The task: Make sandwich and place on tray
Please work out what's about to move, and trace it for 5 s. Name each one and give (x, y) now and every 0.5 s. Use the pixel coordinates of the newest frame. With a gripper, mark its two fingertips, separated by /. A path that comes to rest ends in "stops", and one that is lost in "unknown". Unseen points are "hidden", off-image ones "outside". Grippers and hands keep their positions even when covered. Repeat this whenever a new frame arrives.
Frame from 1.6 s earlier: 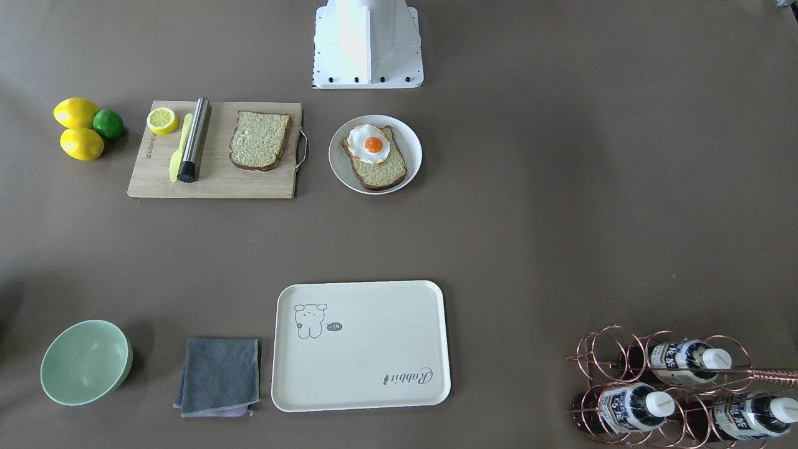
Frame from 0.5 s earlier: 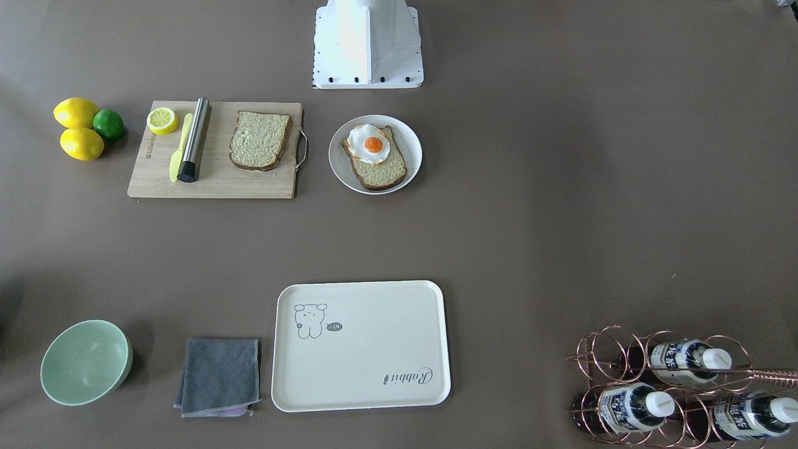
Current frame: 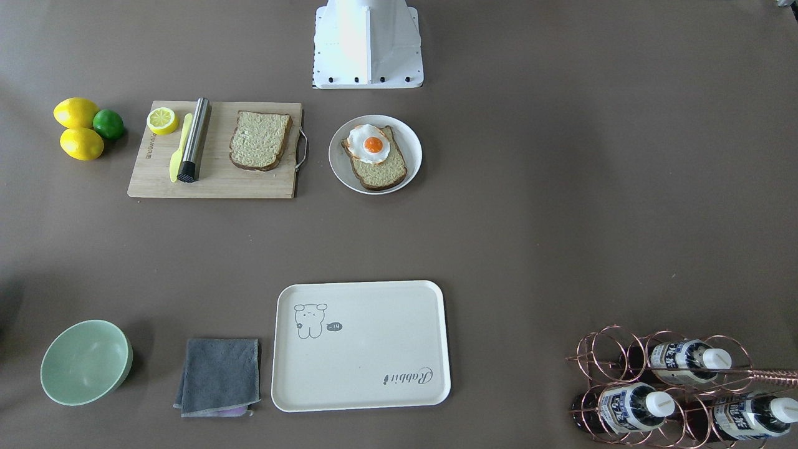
robot's left gripper: outside outside outside outside outside outside outside outside outside/(792, 183) (794, 194)/(738, 180) (734, 201)/(679, 179)

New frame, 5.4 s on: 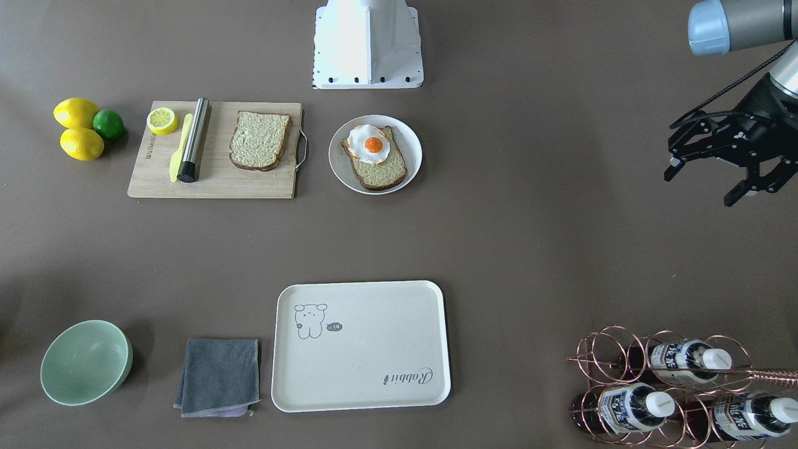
plain bread slice: (259, 140) (259, 140) (259, 140) (259, 140) (259, 140) (259, 140) (259, 140) (260, 140) (261, 141) (266, 136) (277, 124)
robot's left gripper: (675, 215)/(622, 193) (608, 208)/(563, 192) (567, 198)/(525, 184) (540, 190)/(499, 177) stops
robot's right gripper: outside (0, 179)/outside (77, 174)/(26, 188) (172, 159)/(132, 171) (214, 148)/(176, 158) (236, 142)/(199, 149) (256, 135)/(219, 141) (255, 135)/(221, 141) (248, 141)/(234, 143) (246, 140)/(245, 140) (252, 123)/(250, 124)

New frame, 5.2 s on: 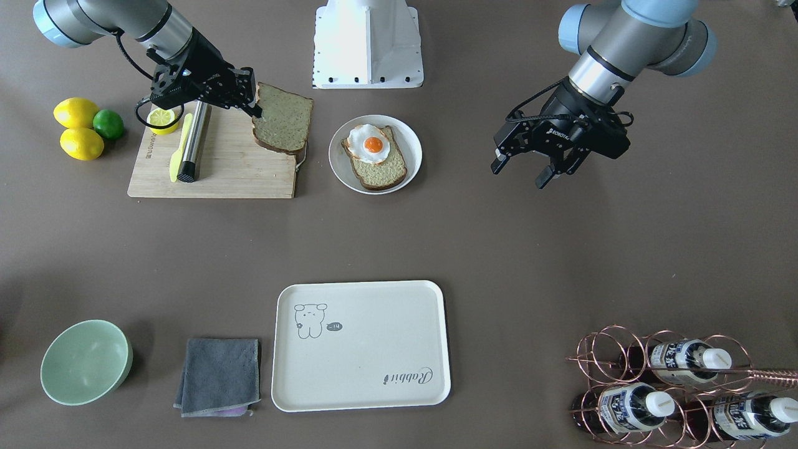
plain bread slice: (282, 118) (311, 127) (339, 135) (367, 142) (371, 141) stops
robot's left gripper: (535, 187)/(495, 174) (536, 188)/(496, 174) (536, 189)/(496, 175) (536, 190)/(496, 177) (537, 190)/(497, 177) (536, 190)/(496, 177) (530, 191)/(490, 178) (503, 184)/(464, 173) (470, 170)/(433, 159) (445, 158)/(414, 149) (431, 155)/(410, 149)
robot's right gripper: (265, 116)/(263, 116) (308, 125)/(306, 126) (335, 128)/(334, 129) (346, 140)/(344, 141) (350, 138)/(348, 139) (355, 143)/(350, 144) (357, 144)/(330, 154) (321, 160)/(287, 168) (252, 193)/(213, 196) (169, 210)/(127, 215) (147, 217)/(105, 223)

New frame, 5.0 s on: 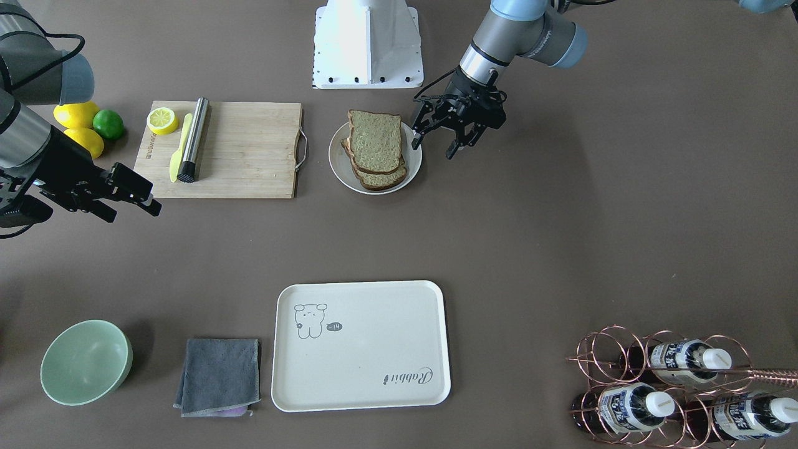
plain bread slice: (375, 141) (375, 141) (375, 141) (375, 141) (376, 139) (377, 137) (366, 171) (354, 210) (346, 248) (348, 290) (349, 318)
round white plate: (375, 155) (375, 155) (375, 155) (375, 155) (373, 155) (371, 155) (363, 191) (355, 232) (350, 273) (352, 315) (355, 343)
bread slice with egg topping: (375, 158) (375, 158) (375, 158) (375, 158) (373, 158) (371, 157) (362, 194) (354, 235) (347, 276) (351, 318) (353, 345)
fried egg: hidden hidden hidden hidden hidden hidden hidden hidden (333, 260) (336, 302) (339, 330)
robot's left gripper: (432, 155)/(409, 148) (429, 158)/(412, 153) (425, 157)/(413, 153) (418, 154)/(416, 154) (411, 151)/(410, 151) (418, 157)/(417, 157) (411, 175)/(410, 175) (398, 225)/(397, 225) (399, 287)/(398, 288) (405, 310)/(404, 311) (403, 308)/(402, 309)

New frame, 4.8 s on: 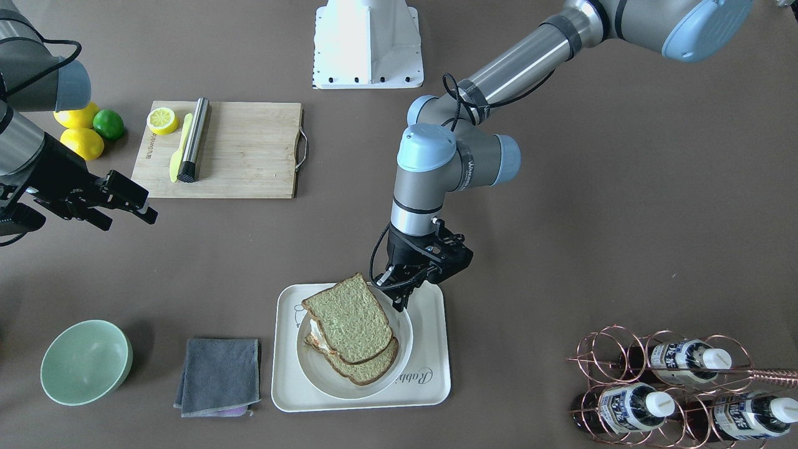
robot's left gripper: (401, 308)/(400, 309) (405, 308)/(403, 309) (425, 300)/(393, 312) (442, 288)/(402, 299) (485, 255)/(441, 253) (528, 228)/(482, 219) (560, 224)/(515, 214) (657, 207)/(612, 187) (781, 217)/(724, 197) outside outside
robot's right gripper: (154, 220)/(111, 226) (154, 220)/(111, 227) (153, 221)/(111, 227) (140, 222)/(97, 228) (113, 226)/(71, 232) (65, 227)/(24, 232) (26, 228)/outside outside outside outside outside

